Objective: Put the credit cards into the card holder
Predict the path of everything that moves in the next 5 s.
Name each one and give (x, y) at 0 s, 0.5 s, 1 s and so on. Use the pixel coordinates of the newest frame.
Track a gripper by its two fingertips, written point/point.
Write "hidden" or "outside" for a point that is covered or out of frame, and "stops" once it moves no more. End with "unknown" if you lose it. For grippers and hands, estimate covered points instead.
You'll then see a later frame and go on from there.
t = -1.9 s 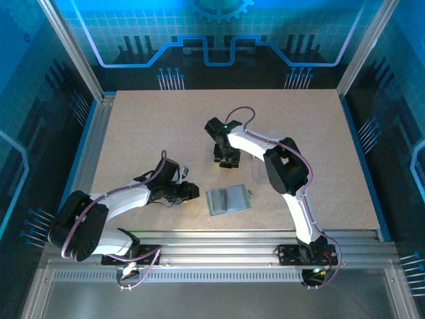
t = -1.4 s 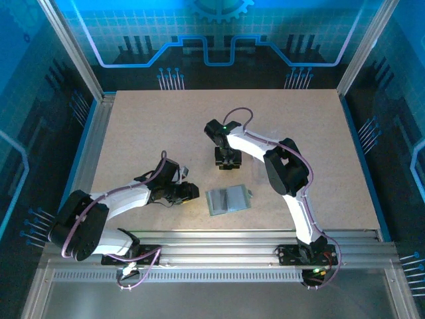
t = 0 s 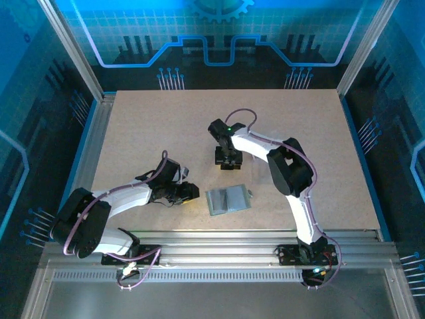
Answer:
black credit card: (234, 161) (234, 162) (235, 164) (235, 165) (235, 165) (234, 165) (232, 166) (228, 167) (226, 166) (224, 166) (222, 166)
robot's left gripper: (192, 194)/(198, 192) (193, 191)/(199, 189) (199, 185)/(204, 183) (216, 165)/(218, 164) (220, 165)/(222, 164) stops
robot's right gripper: (223, 163)/(236, 163) (229, 163)/(238, 163) (228, 168)/(235, 168) (237, 162)/(247, 162) (235, 163)/(246, 164) (233, 163)/(245, 165) (227, 165)/(239, 167) (225, 165)/(235, 168) (223, 165)/(232, 169) (222, 165)/(229, 169) (221, 163)/(227, 169)

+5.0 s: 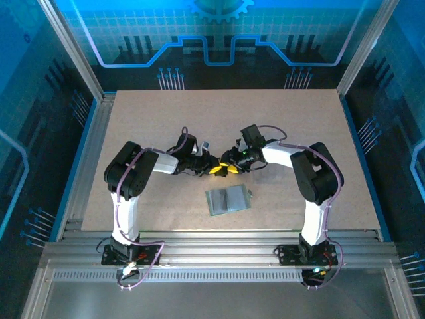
black credit card: (222, 166) (221, 167) (222, 167) (220, 167) (222, 169) (222, 169) (222, 167) (222, 165) (224, 164) (230, 174) (233, 182)
robot's left gripper: (220, 165)/(221, 164) (220, 164)/(221, 163) (216, 166)/(217, 165) (213, 156)/(215, 155) (216, 162)/(217, 161) (217, 162)/(218, 162) (217, 162)/(218, 162) (213, 163)/(216, 161) (199, 167)/(207, 164) (203, 192)/(214, 193) (205, 192)/(213, 193)
robot's right gripper: (221, 164)/(227, 169) (213, 161)/(219, 166) (216, 161)/(221, 164) (226, 167)/(230, 169) (226, 172)/(233, 174) (223, 171)/(230, 174) (222, 170)/(226, 171) (223, 169)/(223, 169) (223, 161)/(223, 161) (235, 181)/(236, 181) (236, 186)/(237, 186)

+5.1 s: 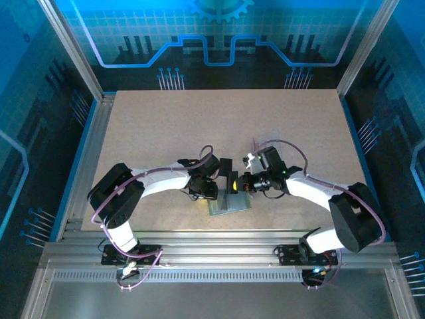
black credit card: (232, 183) (231, 186) (228, 187) (226, 188) (226, 188) (224, 190) (221, 194) (222, 196) (220, 199) (217, 201) (216, 202)
robot's right gripper: (236, 186)/(236, 186) (235, 190)/(235, 190) (232, 191)/(232, 191) (229, 192)/(229, 192) (231, 187)/(231, 187) (227, 195)/(227, 195) (224, 197)/(224, 197) (225, 200)/(225, 200) (224, 202)/(224, 203) (222, 206)/(222, 206) (220, 206)/(220, 206)

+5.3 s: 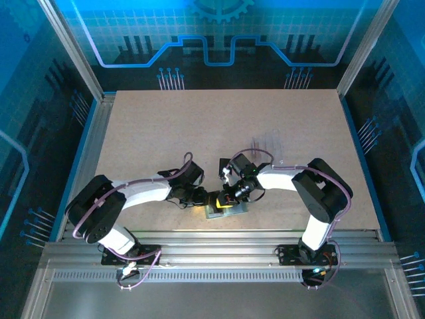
robot's left gripper: (201, 199)/(206, 199) (208, 195)/(213, 194) (211, 195)/(215, 195) (207, 189)/(212, 189) (199, 198)/(203, 198) stops
robot's right gripper: (220, 206)/(220, 206) (219, 206)/(220, 206) (221, 206)/(225, 206) (220, 206)/(226, 206) (216, 209)/(222, 208) (213, 208)/(221, 208) (210, 206)/(222, 206) (216, 204)/(228, 203) (231, 197)/(244, 194) (217, 200)/(230, 196) (213, 205)/(225, 200)

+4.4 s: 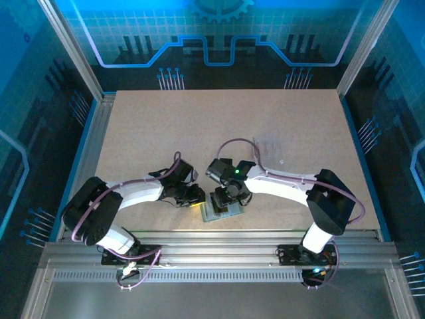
black credit card: (219, 203) (220, 203) (223, 201) (226, 199) (228, 199) (230, 198) (230, 199) (229, 200) (229, 201) (230, 200) (237, 195)
green card holder: (221, 206) (221, 206) (225, 203) (228, 201) (230, 201) (231, 200) (231, 201) (230, 201) (230, 202) (230, 201) (234, 197)
robot's left gripper: (200, 198)/(204, 197) (199, 197)/(203, 196) (198, 197)/(202, 196) (197, 198)/(201, 197) (197, 198)/(201, 197) (197, 199)/(200, 198) (195, 188)/(199, 186) (190, 186)/(194, 184) stops
robot's right gripper: (223, 199)/(235, 195) (213, 205)/(225, 200) (214, 204)/(223, 200) (226, 195)/(230, 194) (235, 193)/(237, 192) (236, 194)/(236, 194) (229, 199)/(229, 199) (228, 202)/(228, 202) (228, 204)/(228, 204) (229, 203)/(230, 203) (241, 198)/(241, 198)

